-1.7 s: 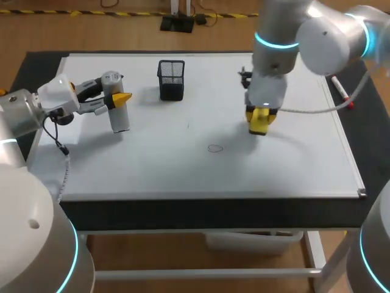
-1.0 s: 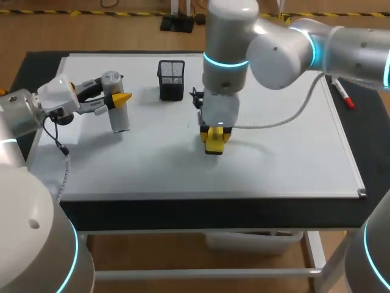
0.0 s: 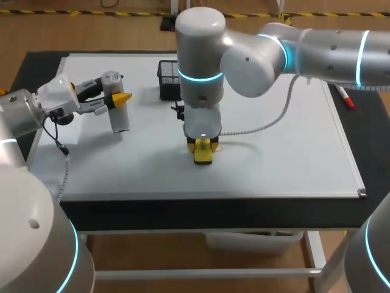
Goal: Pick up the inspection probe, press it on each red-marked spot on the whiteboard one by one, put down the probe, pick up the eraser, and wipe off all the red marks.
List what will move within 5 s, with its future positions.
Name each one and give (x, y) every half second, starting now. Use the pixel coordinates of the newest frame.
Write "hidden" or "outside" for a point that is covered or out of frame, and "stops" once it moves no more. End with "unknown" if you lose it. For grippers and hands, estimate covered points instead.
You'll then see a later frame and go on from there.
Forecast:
yellow eraser: (203, 150) (211, 150) (220, 150) (226, 145) (230, 132) (230, 130) (230, 116) (231, 94) (228, 79) (224, 71) (222, 70)
robot's right gripper: (204, 149) (209, 150) (221, 150) (226, 148) (231, 131) (232, 129) (231, 117) (232, 94) (228, 78) (225, 71) (223, 70)

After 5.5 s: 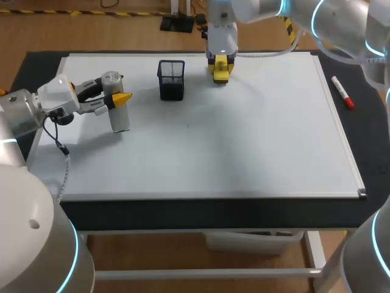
gray cylindrical inspection probe: (116, 102) (116, 102) (116, 102) (116, 102) (116, 102) (116, 102) (116, 102) (116, 102) (116, 100) (122, 83) (138, 55)
robot's left gripper: (121, 85) (121, 85) (121, 85) (121, 85) (121, 85) (121, 85) (121, 85) (121, 85) (122, 86) (127, 65) (145, 37)
robot's right gripper: (222, 70) (222, 72) (222, 73) (223, 67) (231, 57) (245, 44) (258, 35) (262, 29) stops

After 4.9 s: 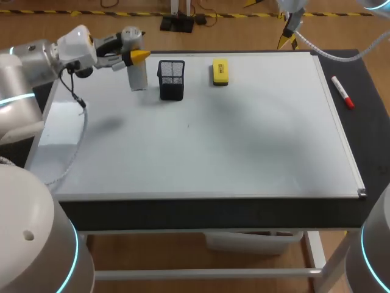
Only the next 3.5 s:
gray cylindrical inspection probe: (135, 59) (149, 43) (161, 37) (168, 38) (170, 43) (170, 49) (172, 57) (171, 63)
robot's left gripper: (142, 41) (156, 25) (168, 19) (174, 21) (175, 28) (177, 35) (179, 42) (178, 48)

